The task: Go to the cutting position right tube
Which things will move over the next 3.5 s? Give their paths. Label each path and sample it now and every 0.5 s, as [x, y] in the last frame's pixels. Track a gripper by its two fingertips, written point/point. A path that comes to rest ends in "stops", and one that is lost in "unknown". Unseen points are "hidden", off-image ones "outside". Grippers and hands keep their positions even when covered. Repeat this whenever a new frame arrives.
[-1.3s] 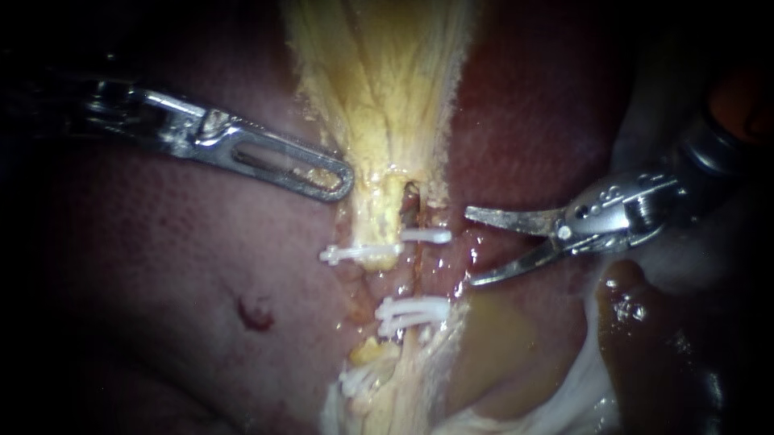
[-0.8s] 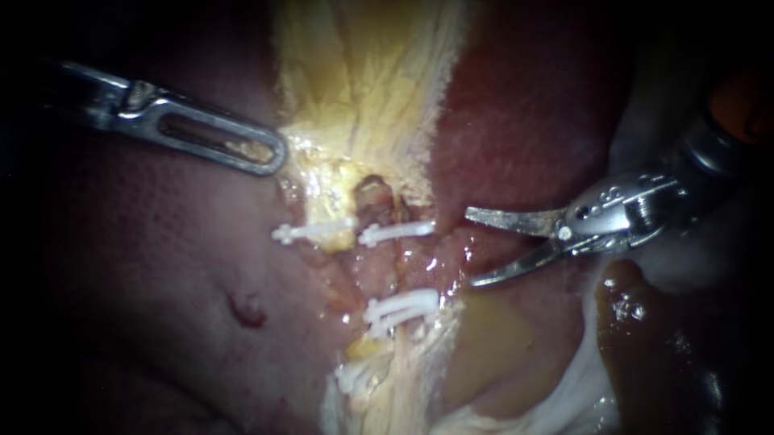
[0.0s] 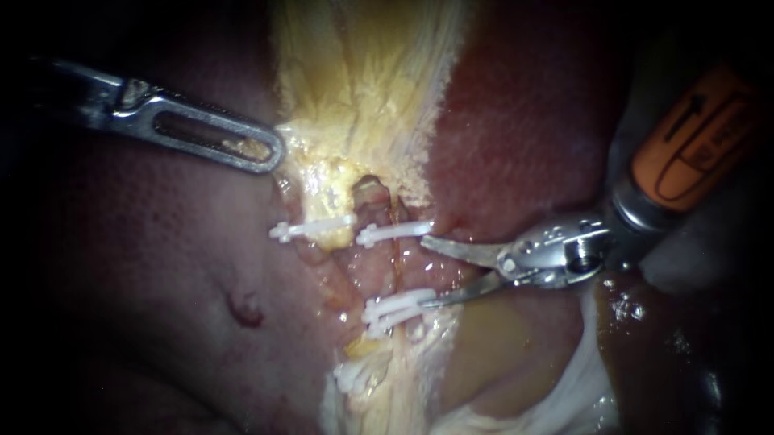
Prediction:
thin tube with white clips: [398, 265] [398, 265] [398, 265] [390, 265] [381, 264] [375, 263] [379, 269] [383, 274]
right gripper: [422, 240]/[422, 304] [389, 244]/[376, 298] [359, 255]/[373, 309] [335, 262]/[354, 316] [312, 267]/[336, 320] [300, 262]/[321, 316] [301, 270]/[322, 326] [302, 277]/[324, 336]

